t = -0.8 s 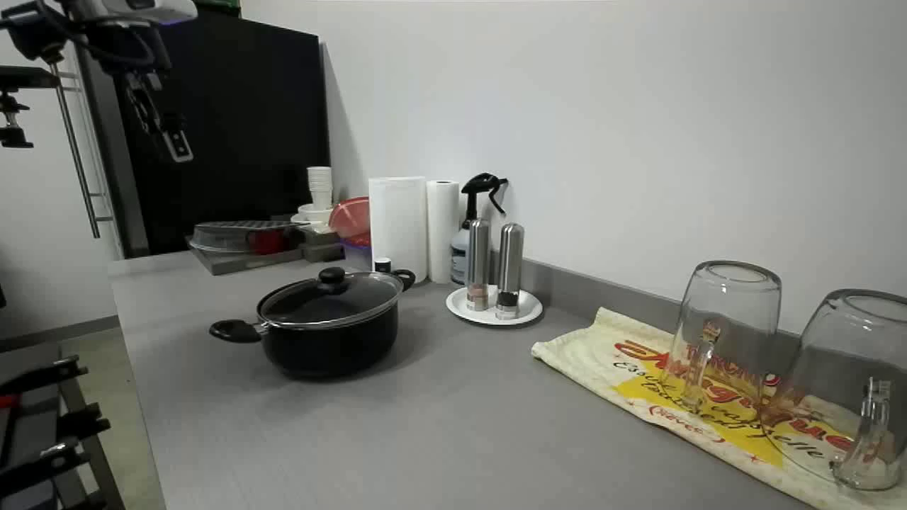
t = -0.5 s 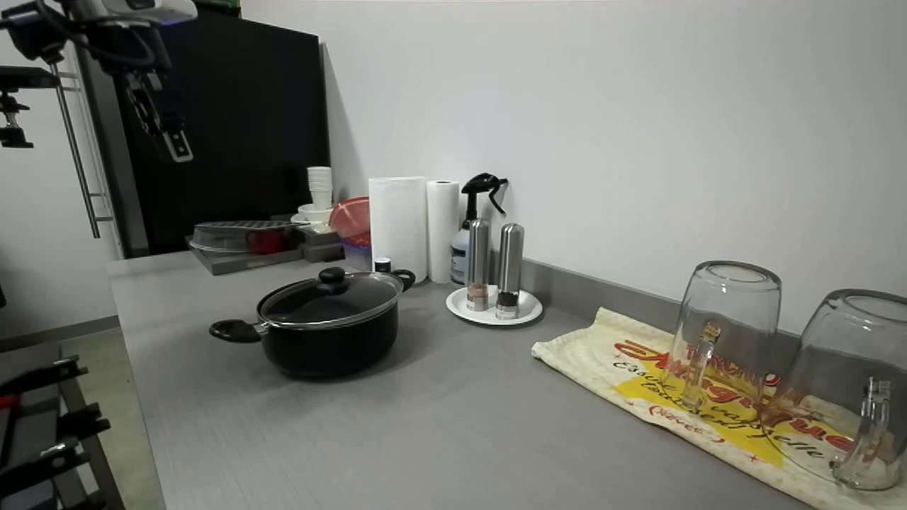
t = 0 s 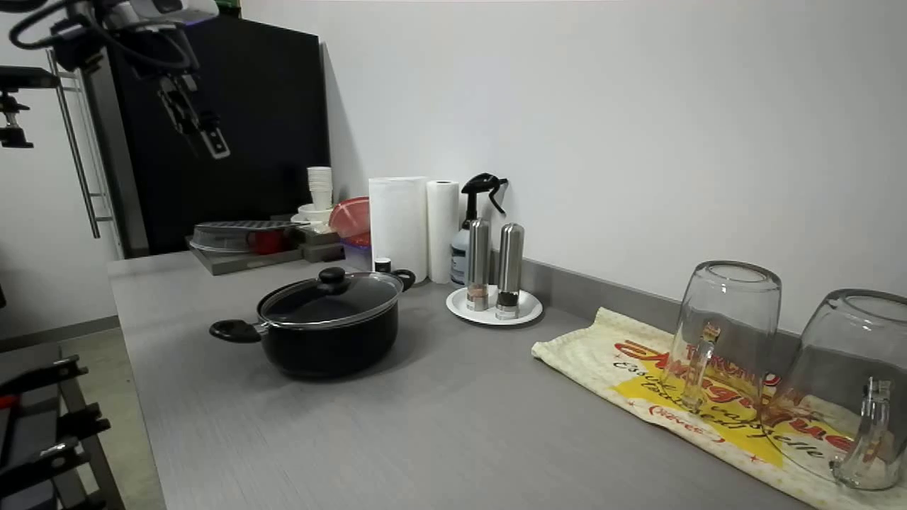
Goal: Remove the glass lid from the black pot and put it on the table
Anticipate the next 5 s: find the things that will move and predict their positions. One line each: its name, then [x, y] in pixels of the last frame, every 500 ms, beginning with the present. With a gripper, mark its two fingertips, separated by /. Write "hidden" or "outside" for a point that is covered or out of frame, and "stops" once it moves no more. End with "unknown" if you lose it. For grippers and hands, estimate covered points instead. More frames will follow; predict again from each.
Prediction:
gripper: [223, 157]/[210, 159] [320, 162]/[302, 168] [356, 199]/[337, 205] [348, 227]/[330, 231] [341, 244]/[324, 246] [332, 262]/[317, 262] [339, 261]/[323, 260] [350, 268]/[334, 266] [348, 277]/[333, 275] stops

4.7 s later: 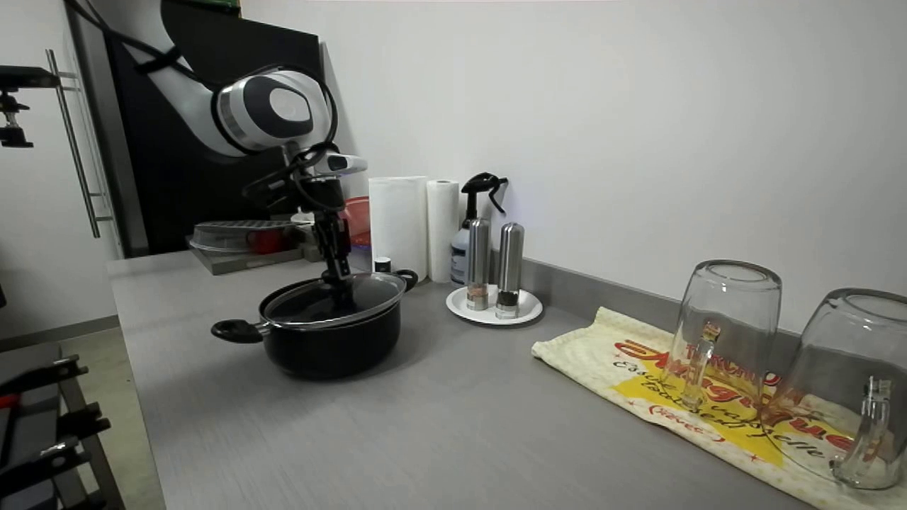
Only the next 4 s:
glass lid with black knob: [333, 297] [335, 280] [338, 263] [338, 245] [309, 230] [281, 234] [270, 263] [261, 282] [252, 293]
gripper: [345, 281]/[337, 279] [345, 280]/[338, 279] [354, 257]/[346, 257] [347, 227]/[337, 227] [321, 206]/[310, 206] [291, 219]/[279, 219] [279, 251]/[267, 251] [276, 269]/[264, 269] [265, 278]/[253, 278]

